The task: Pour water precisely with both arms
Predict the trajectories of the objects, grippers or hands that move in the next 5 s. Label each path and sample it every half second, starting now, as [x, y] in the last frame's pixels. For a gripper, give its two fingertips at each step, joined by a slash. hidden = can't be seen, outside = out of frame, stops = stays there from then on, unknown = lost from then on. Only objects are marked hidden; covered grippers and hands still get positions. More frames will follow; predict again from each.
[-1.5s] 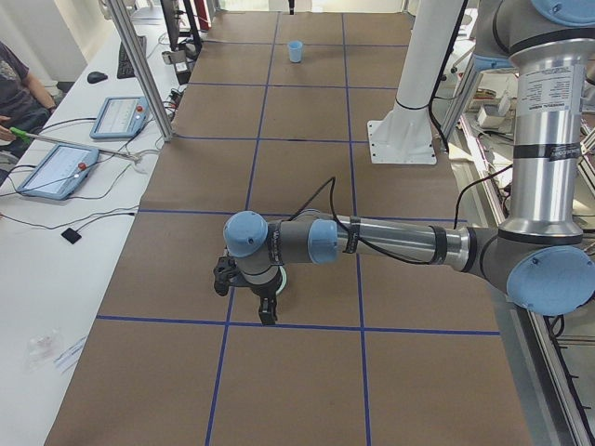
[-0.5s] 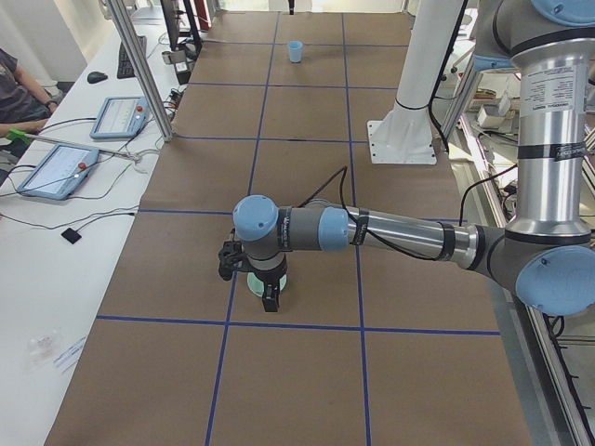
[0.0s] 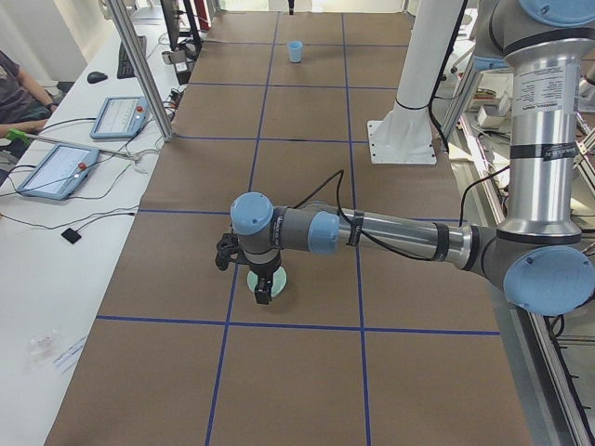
light green bowl: [267, 282] [266, 282] [266, 283] hidden hidden hidden hidden [295, 133] stops
robot's left gripper: [267, 299]/[274, 268] [256, 306]/[262, 278] [258, 306]/[262, 280] [262, 304]/[265, 287] [256, 273]/[256, 272] [253, 196]/[254, 195] [283, 149]/[283, 149] [299, 143]/[299, 142] [299, 142]/[299, 141] [295, 145]/[293, 132] [288, 140]/[286, 126]

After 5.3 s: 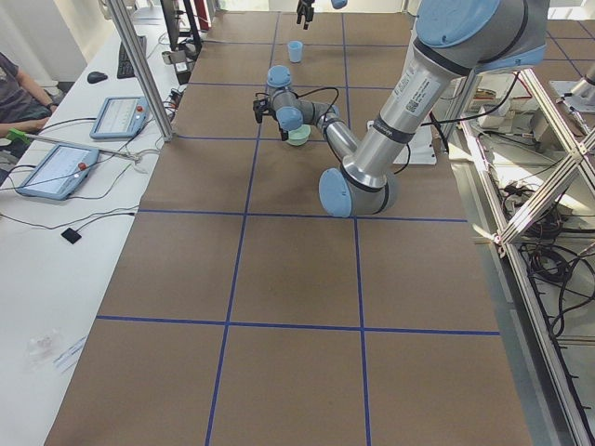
robot's right gripper: [306, 30]/[300, 25] [308, 34]/[301, 28] [308, 46]/[302, 39] [307, 49]/[301, 42] [305, 54]/[298, 47] [301, 55]/[295, 48] stops

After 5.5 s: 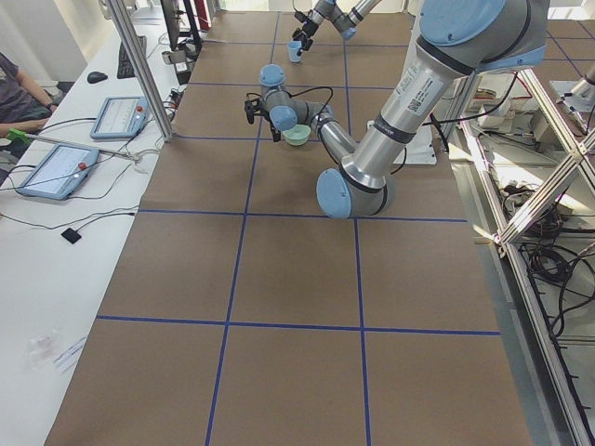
light blue cup: [295, 51] [295, 51] [293, 51] [289, 52] [284, 53] [273, 58] [275, 74] [282, 85] [292, 93] [299, 100] [300, 105]
robot's left gripper: [276, 141]/[273, 127] [276, 142]/[273, 128] [276, 142]/[273, 128] [275, 141]/[272, 127] [273, 140]/[270, 125] [266, 145]/[263, 129] [260, 160]/[258, 143] [256, 171]/[255, 152] [253, 187]/[253, 166] [253, 193]/[254, 172] [253, 198]/[254, 176]
robot's right gripper: [299, 56]/[292, 49] [298, 57]/[291, 50] [297, 57]/[291, 51] [296, 57]/[291, 52] [289, 59]/[283, 54] [276, 64]/[270, 58] [278, 83]/[272, 75] [295, 101]/[287, 94] [304, 109]/[296, 101] [307, 109]/[298, 99] [310, 111]/[300, 101]

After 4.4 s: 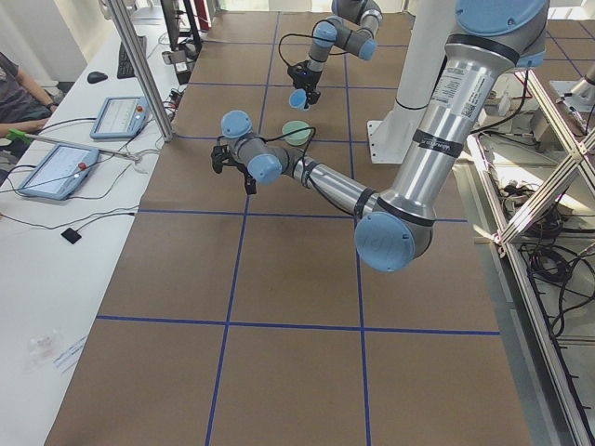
light blue cup: [298, 99] [300, 104] [301, 108] [301, 110] [299, 110] [299, 110] [300, 110] [301, 109] [303, 104] [302, 95] [296, 76]
robot's right gripper: [306, 109]/[297, 99] [310, 110]/[300, 100] [310, 115]/[300, 105] [311, 115]/[299, 106] [309, 115]/[297, 106] [309, 114]/[297, 105] [310, 112]/[298, 104] [310, 113]/[298, 104] [312, 111]/[301, 100] [309, 105]/[301, 96] [300, 84]/[295, 76]

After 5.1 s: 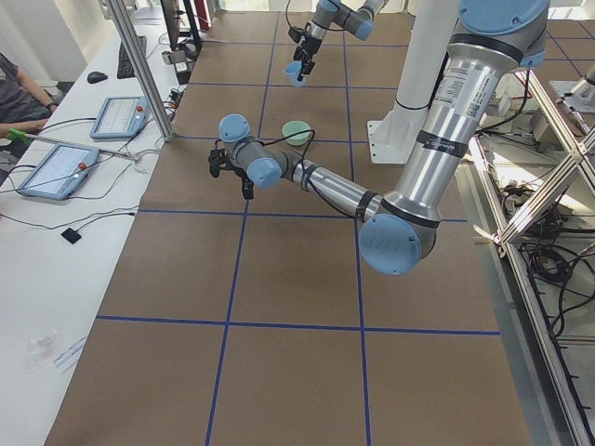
light blue cup: [295, 73] [295, 62] [295, 51] [295, 44] [294, 48] [293, 51] stops
robot's right gripper: [299, 81]/[294, 73] [295, 63]/[290, 58] [293, 53]/[289, 48] [298, 49]/[295, 43] [298, 50]/[294, 45] [294, 56]/[290, 51] [294, 57]/[290, 52] [294, 59]/[291, 53] [297, 60]/[292, 53] [300, 57]/[294, 50] [309, 51]/[303, 45]

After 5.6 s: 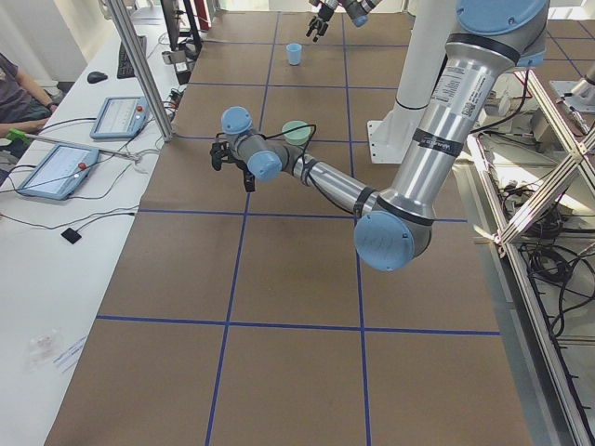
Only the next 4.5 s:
light green bowl: [297, 133] [297, 133] [297, 133] [297, 133] [297, 133] [292, 131] [287, 128] [279, 156] [273, 191] [271, 229]
robot's left gripper: [252, 190]/[252, 167] [262, 169]/[260, 148] [281, 150]/[278, 132] [298, 145]/[297, 130] [300, 146]/[299, 134] [301, 143]/[300, 140] [290, 137]/[290, 136] [278, 158]/[278, 158] [271, 203]/[271, 203] [269, 250]/[269, 249]
robot's right gripper: [314, 42]/[308, 37] [302, 30]/[297, 25] [285, 24]/[281, 16] [274, 19]/[271, 11] [279, 15]/[273, 6] [281, 10]/[275, 2] stops

